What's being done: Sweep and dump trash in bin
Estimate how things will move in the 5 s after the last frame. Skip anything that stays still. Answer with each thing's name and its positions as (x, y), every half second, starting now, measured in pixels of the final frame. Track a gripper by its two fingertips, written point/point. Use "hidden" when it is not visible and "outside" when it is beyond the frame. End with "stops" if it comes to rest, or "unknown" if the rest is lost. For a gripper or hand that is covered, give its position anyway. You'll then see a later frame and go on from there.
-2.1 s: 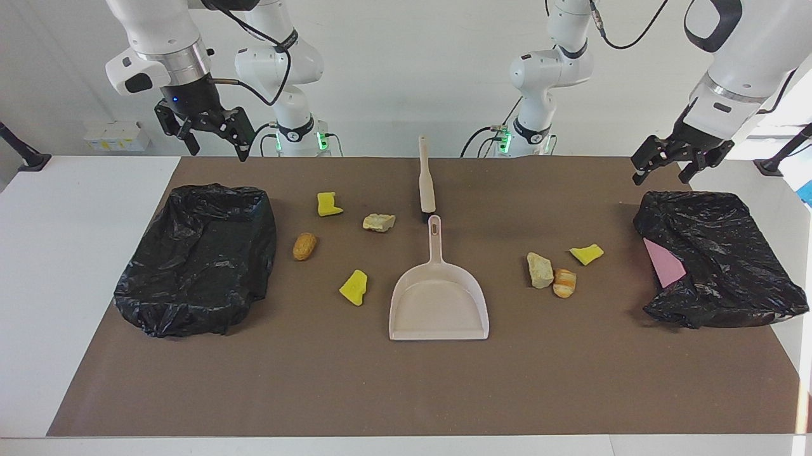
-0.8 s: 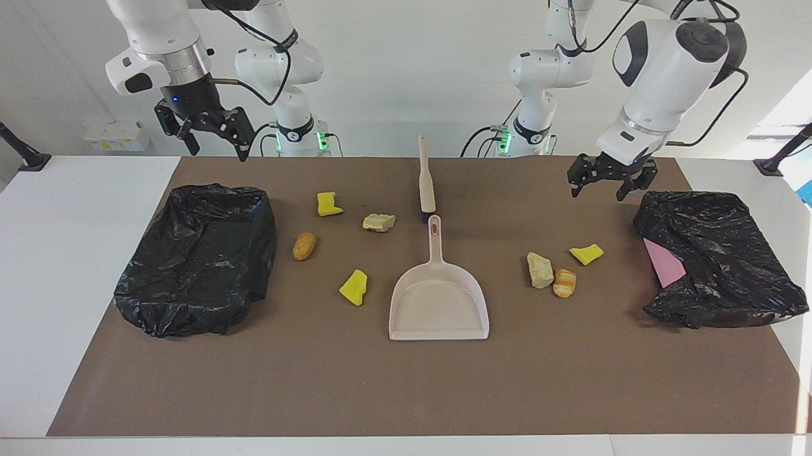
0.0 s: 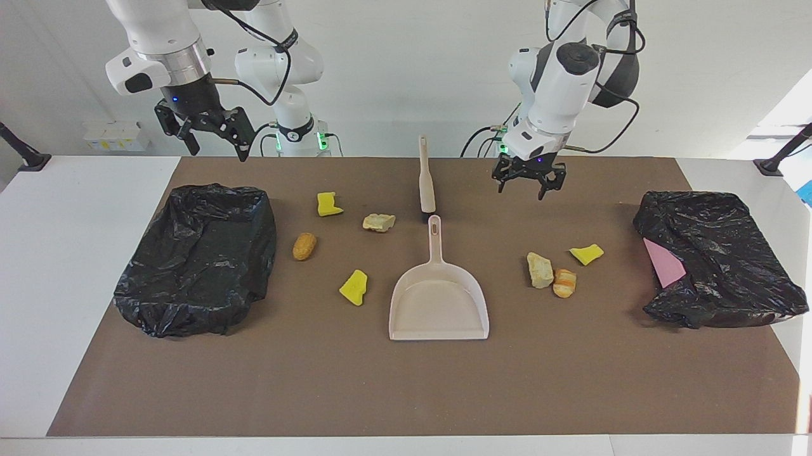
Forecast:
beige dustpan: (438, 295) (438, 295) (438, 295) (438, 295) (438, 295) (438, 295) (438, 295) (442, 297) (452, 297) (461, 292) (452, 281)
beige hand brush: (426, 182) (426, 182) (426, 182) (426, 182) (426, 182) (426, 182) (426, 182) (426, 181) (441, 184) (469, 192) (523, 211)
robot's left gripper: (500, 190)/(536, 197) (454, 170)/(488, 174) (420, 164)/(451, 170) (407, 157)/(436, 163) (407, 157)/(436, 163) (408, 158)/(436, 162) (412, 161)/(433, 164) (418, 163)/(426, 164) (428, 159)/(436, 160) (457, 168)/(465, 167) (503, 189)/(511, 186)
robot's right gripper: (198, 153)/(243, 159) (207, 155)/(252, 160) (286, 192)/(330, 194) (387, 217)/(426, 218) (416, 235)/(453, 233) (418, 235)/(452, 233) (422, 236)/(449, 234) (428, 238)/(440, 237) (425, 237)/(437, 234) (408, 244)/(417, 237) (391, 249)/(397, 240)

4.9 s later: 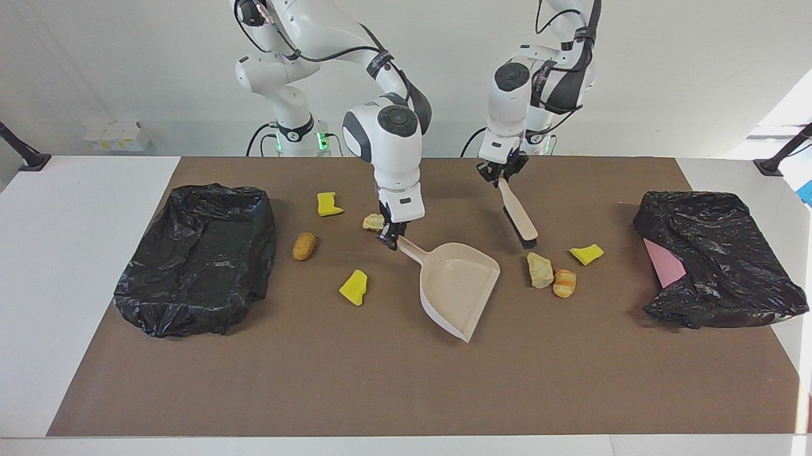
beige dustpan: (453, 284) (448, 269) (448, 267) (448, 265) (448, 258) (447, 258) (446, 257) (445, 256) (445, 256) (419, 253) (351, 246)
beige hand brush: (515, 209) (566, 220) (600, 227) (599, 236) (580, 257) (548, 262) (500, 255) (477, 247) (493, 241) (504, 229) (488, 208)
pale beige chunk: (539, 269) (539, 269) (539, 269) (539, 269) (536, 269) (512, 267) (467, 260) (437, 254) (436, 253) (410, 250) (342, 242)
striped bread roll: (565, 282) (565, 282) (565, 282) (565, 282) (560, 286) (533, 291) (493, 286) (469, 283) (468, 282) (446, 279) (378, 271)
yellow sponge piece: (586, 253) (586, 253) (586, 253) (581, 255) (562, 261) (532, 263) (483, 257) (455, 252) (456, 255) (432, 252) (367, 244)
robot's left gripper: (495, 186)/(503, 184) (541, 198)/(549, 195) (581, 203)/(589, 199) (574, 214)/(582, 211) (559, 233)/(568, 231) (540, 236)/(550, 235) (491, 227)/(500, 228) (460, 217)/(469, 218) (487, 209)/(495, 210) (497, 201)/(506, 201) (477, 181)/(486, 181)
robot's right gripper: (393, 248)/(399, 240) (388, 248)/(391, 238) (388, 247)/(391, 237) (388, 247)/(391, 237) (389, 247)/(391, 237) (389, 247)/(391, 236) (388, 245)/(389, 235) (387, 245)/(389, 234) (387, 245)/(389, 234) (372, 247)/(374, 236) (284, 236)/(286, 224)

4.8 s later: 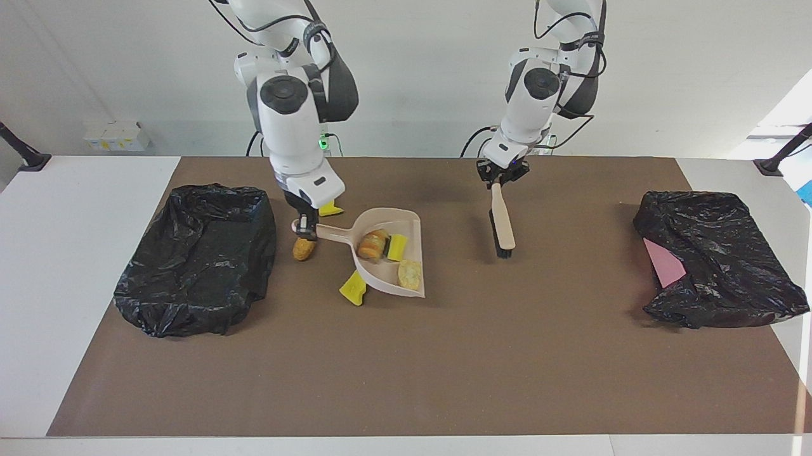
beige dustpan: (381, 248) (283, 240) (213, 238) (196, 230) (191, 223) (187, 219) (179, 220) (172, 223) (173, 224) (161, 231) (164, 238)
beige hand brush: (500, 215) (462, 192) (452, 187) stops
pale beige chunk: (372, 244) (275, 236) (204, 232) (188, 225) (186, 219) (194, 216) (210, 219) (215, 222) (222, 221) stops
striped bread roll: (410, 274) (307, 266) (232, 264) (215, 256) (214, 247) (216, 241) (223, 243) (230, 248) (233, 249) (231, 254) (231, 256)
yellow sponge piece: (396, 247) (301, 237) (228, 236) (212, 228) (208, 222) (216, 218) (231, 217) (232, 217) stops
robot's left gripper: (488, 187)/(496, 187) (450, 169)/(458, 168) (441, 166)/(449, 165) (439, 168)/(453, 167) (450, 187)/(478, 180) (477, 216)/(504, 206) (528, 241)/(559, 236) (542, 245)/(574, 241) (564, 247)/(598, 243) (618, 234)/(656, 232) (649, 199)/(692, 197)
robot's right gripper: (313, 240)/(315, 228) (205, 230)/(209, 218) (125, 220)/(132, 209) (109, 210)/(116, 200) (112, 200)/(117, 189) (106, 205)/(108, 194) (96, 207)/(98, 195) (91, 206)/(91, 193) (97, 196)/(98, 184) (82, 196)/(87, 184) (69, 205)/(73, 193)

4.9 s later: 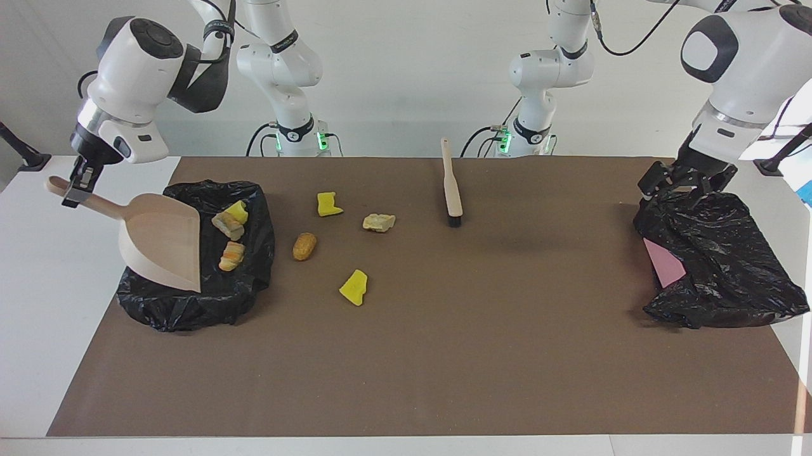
beige dustpan: (154, 236) (221, 250) (297, 282) (364, 305) (419, 308) (457, 305) (471, 299) stops
robot's left gripper: (647, 205)/(688, 203) (645, 177)/(688, 175) (639, 169)/(681, 168) (634, 165)/(677, 164) (633, 165)/(676, 165) (621, 165)/(664, 167) (604, 175)/(648, 179) (584, 202)/(627, 207) (543, 239)/(583, 247) (473, 258)/(510, 262) (448, 248)/(482, 251)
robot's right gripper: (68, 204)/(72, 193) (116, 208)/(124, 198) (228, 225)/(240, 217) (337, 240)/(351, 237) (407, 236)/(420, 234) (447, 240)/(460, 239) (460, 233)/(477, 233) (448, 218)/(483, 217) (436, 182)/(468, 181) (440, 162)/(469, 158) (432, 154)/(459, 151)

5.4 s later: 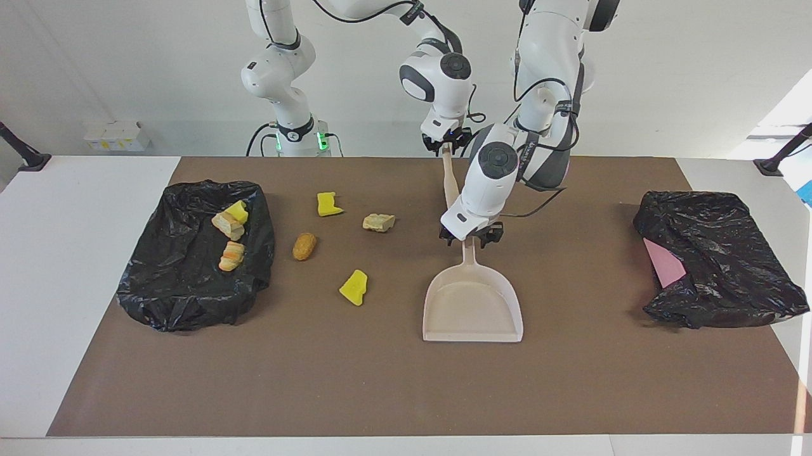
beige dustpan: (472, 298) (473, 300) (503, 310) (532, 306) (534, 284) (519, 257) (482, 233) (458, 230) (455, 232) (453, 232) (458, 236)
beige hand brush: (452, 187) (449, 186) (408, 187) (351, 188) (323, 182) (321, 181) (341, 196) (378, 212) (413, 213) (427, 206) (411, 209)
yellow L-shaped sponge piece: (329, 204) (329, 204) (329, 204) (329, 204) (329, 204) (329, 205) (343, 220) (378, 237) (419, 242) (440, 241) (441, 244)
small beige stone-like chunk: (378, 222) (378, 222) (378, 222) (378, 222) (378, 222) (378, 222) (380, 223) (395, 224) (425, 221) (439, 213) (437, 218)
robot's left gripper: (450, 244)/(480, 246) (462, 246)/(473, 247) (494, 255)/(506, 256) (544, 246)/(556, 251) (581, 244)/(591, 254) (574, 226)/(580, 237) (529, 207)/(534, 216) (503, 203)/(509, 211) (501, 207)/(506, 215) (497, 210)/(501, 219) (501, 216)/(505, 225)
robot's right gripper: (437, 155)/(453, 153) (441, 155)/(449, 154) (411, 146)/(420, 147) (358, 151)/(366, 155) (340, 142)/(347, 147) (341, 144)/(348, 149) (362, 160)/(369, 164) (395, 184)/(403, 188) (424, 176)/(432, 178) (428, 170)/(436, 171) (415, 176)/(423, 178)

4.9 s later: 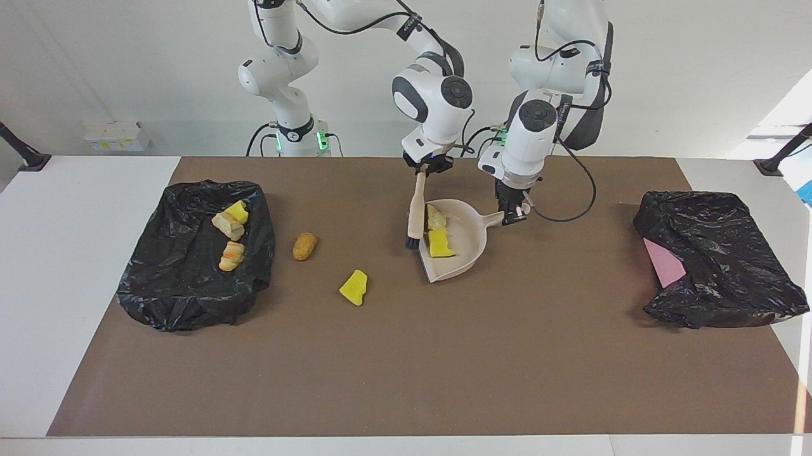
beige dustpan: (457, 236) (465, 241) (469, 248) (467, 256) (450, 249) (445, 244) (443, 242) (444, 243) (449, 247) (454, 251) (457, 252)
beige hand brush: (416, 208) (384, 214) (337, 210) (304, 214) (301, 227) (315, 252) (343, 264) (379, 250) (402, 220) (405, 208) (403, 208)
yellow L-shaped sponge piece: (439, 243) (452, 248) (455, 256) (452, 263) (437, 256) (431, 252) (429, 251) (432, 251) (444, 255) (452, 259) (454, 260)
small beige stone-like chunk: (435, 217) (446, 223) (450, 228) (447, 235) (429, 229) (423, 225) (422, 224) (424, 225) (429, 230) (433, 233) (435, 234)
brown potato-like piece: (304, 246) (304, 246) (304, 246) (304, 246) (310, 250) (326, 270) (356, 280) (395, 266) (422, 250) (431, 253) (434, 255)
yellow sponge piece: (354, 286) (354, 286) (354, 286) (354, 286) (354, 286) (355, 287) (375, 284) (409, 278) (425, 278) (430, 282) (433, 284)
robot's left gripper: (501, 215)/(505, 224) (514, 221)/(518, 230) (522, 229)/(525, 239) (518, 237)/(522, 247) (496, 228)/(499, 238) (490, 221)/(493, 230) (490, 220)/(493, 229) (490, 219)/(494, 228) (491, 218)/(496, 227) (497, 223)/(502, 232) (499, 225)/(504, 234)
robot's right gripper: (417, 174)/(426, 175) (396, 176)/(404, 179) (356, 171)/(364, 176) (322, 174)/(330, 179) (311, 186)/(319, 189) (325, 210)/(334, 212) (338, 228)/(347, 230) (377, 208)/(386, 208) (390, 180)/(399, 179) (390, 166)/(399, 165) (387, 166)/(396, 165)

